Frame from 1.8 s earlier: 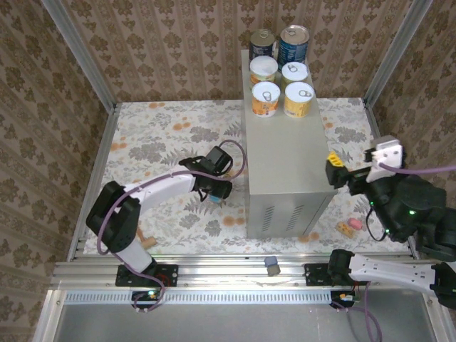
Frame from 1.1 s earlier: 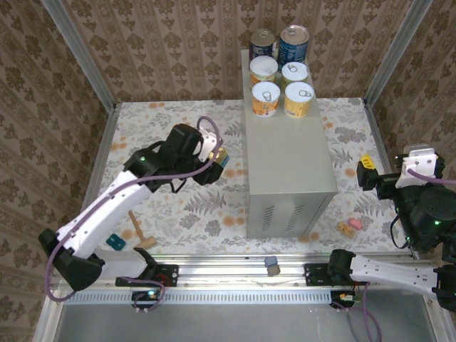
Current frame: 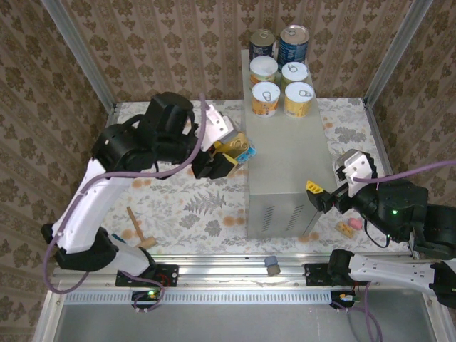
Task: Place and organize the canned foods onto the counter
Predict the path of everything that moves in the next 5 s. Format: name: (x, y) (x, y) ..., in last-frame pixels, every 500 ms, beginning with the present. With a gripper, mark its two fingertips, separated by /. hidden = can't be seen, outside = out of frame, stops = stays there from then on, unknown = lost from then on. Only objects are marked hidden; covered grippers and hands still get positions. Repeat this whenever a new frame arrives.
blue rectangular tin with gold lid: (236, 150) (270, 149) (288, 150) (293, 151) (295, 155) (293, 156) (293, 156) (293, 156) (297, 152) (302, 147) (306, 143)
robot's left gripper: (227, 148)/(234, 164) (260, 147)/(266, 163) (279, 147)/(283, 163) (286, 147)/(292, 166) (289, 145)/(295, 168) (266, 137)/(277, 170) (235, 135)/(252, 165) (240, 133)/(259, 160) (248, 134)/(267, 159) (253, 129)/(273, 153) (260, 121)/(281, 144)
robot's right gripper: (308, 180)/(339, 156) (304, 189)/(332, 163) (310, 192)/(337, 166) (311, 193)/(338, 167) (309, 193)/(335, 168) (303, 188)/(331, 165) (298, 177)/(329, 158) (301, 170)/(327, 157) (304, 164)/(329, 154) (302, 162)/(326, 153) (304, 155)/(329, 148)

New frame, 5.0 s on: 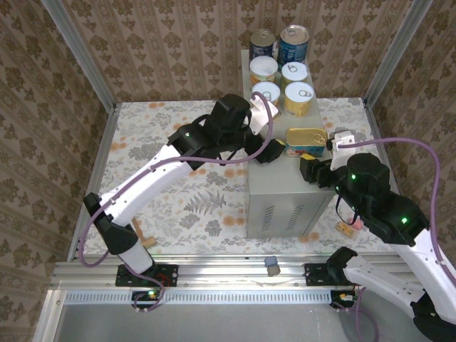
blue rectangular tin with gold lid: (306, 143) (306, 135) (307, 131) (306, 127) stops
robot's left gripper: (260, 121)/(281, 144) (258, 116)/(280, 137) (259, 112)/(282, 133) (249, 111)/(273, 131) (220, 90)/(249, 102) (230, 83)/(258, 88) (232, 87)/(259, 89) (234, 88)/(261, 89) (228, 91)/(255, 91) stops
robot's right gripper: (304, 154)/(329, 148) (303, 145)/(327, 140) (304, 142)/(329, 138) (303, 139)/(328, 134) (301, 136)/(325, 132) (301, 136)/(326, 131) (304, 138)/(329, 133) stops

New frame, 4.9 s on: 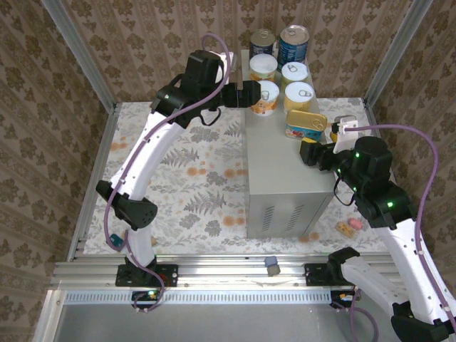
robot's left gripper: (230, 91)/(257, 92) (231, 91)/(258, 91) (226, 92)/(252, 95) (211, 97)/(238, 100) (216, 103)/(242, 105) (219, 106)/(244, 107) (223, 105)/(247, 106) (225, 104)/(249, 105) (222, 102)/(246, 103) (218, 91)/(243, 91) (222, 88)/(246, 88)

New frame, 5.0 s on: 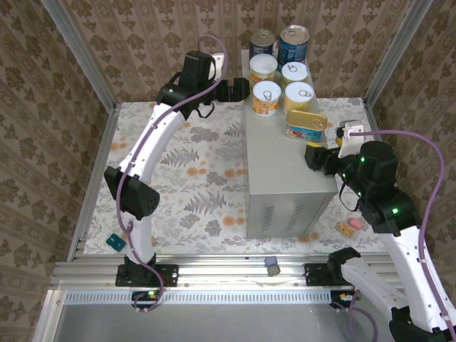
robot's left gripper: (222, 88)/(246, 88) (223, 87)/(247, 87) (223, 87)/(247, 87) (224, 87)/(248, 86) (225, 86)/(248, 86) (218, 96)/(242, 95) (217, 102)/(242, 102) (217, 102)/(242, 102) (215, 97)/(242, 101) (217, 99)/(244, 103) (221, 101)/(248, 105)

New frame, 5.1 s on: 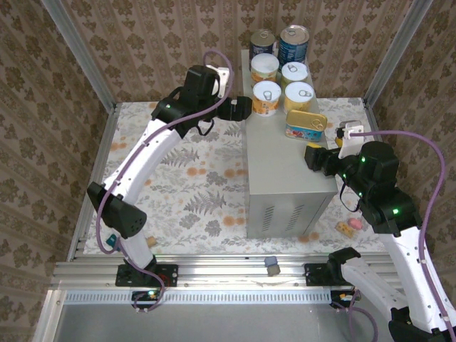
robot's left gripper: (222, 101)/(248, 106) (222, 100)/(248, 105) (214, 115)/(241, 121) (231, 125)/(257, 136) (242, 122)/(268, 133) (232, 121)/(259, 132) (156, 127)/(188, 131) (122, 163)/(152, 161) (124, 175)/(151, 171) (130, 172)/(156, 168) (133, 167)/(159, 165)
robot's right gripper: (310, 144)/(335, 139) (310, 145)/(335, 140) (311, 140)/(336, 137) (314, 136)/(339, 134) (315, 135)/(341, 134) (322, 142)/(354, 142) (356, 123)/(394, 130) (358, 139)/(387, 151) (326, 155)/(352, 160) (314, 153)/(339, 156) (309, 155)/(333, 157)

